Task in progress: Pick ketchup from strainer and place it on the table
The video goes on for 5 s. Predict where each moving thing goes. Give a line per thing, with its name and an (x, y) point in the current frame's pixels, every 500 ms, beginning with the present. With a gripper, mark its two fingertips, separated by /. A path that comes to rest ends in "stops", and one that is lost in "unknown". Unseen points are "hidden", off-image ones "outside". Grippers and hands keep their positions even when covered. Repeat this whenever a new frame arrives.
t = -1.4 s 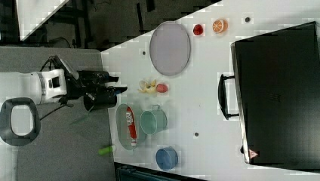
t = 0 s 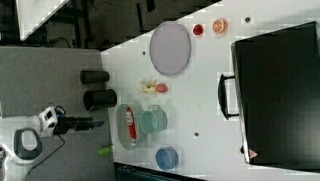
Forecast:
red ketchup bottle: (131, 125) (131, 125) (131, 125) (129, 125) (127, 126) (124, 126) (113, 123) (104, 117) (115, 107) (150, 95) (166, 98)
black robot gripper: (103, 123)/(93, 119) (105, 127)/(97, 128) (126, 124)/(119, 125) (134, 123)/(128, 124) (131, 124)/(125, 125) (129, 124)/(123, 125) (119, 121)/(112, 121) (109, 113)/(102, 114) (122, 103)/(114, 103) (158, 90)/(149, 90) (173, 95)/(165, 94)

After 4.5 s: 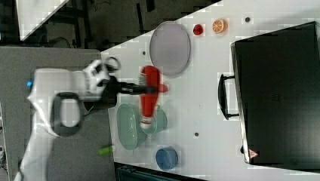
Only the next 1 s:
red ketchup bottle: (150, 95) (166, 98) (182, 102)
black robot gripper: (157, 90)/(149, 90) (173, 95)/(165, 94) (188, 99)/(181, 98)

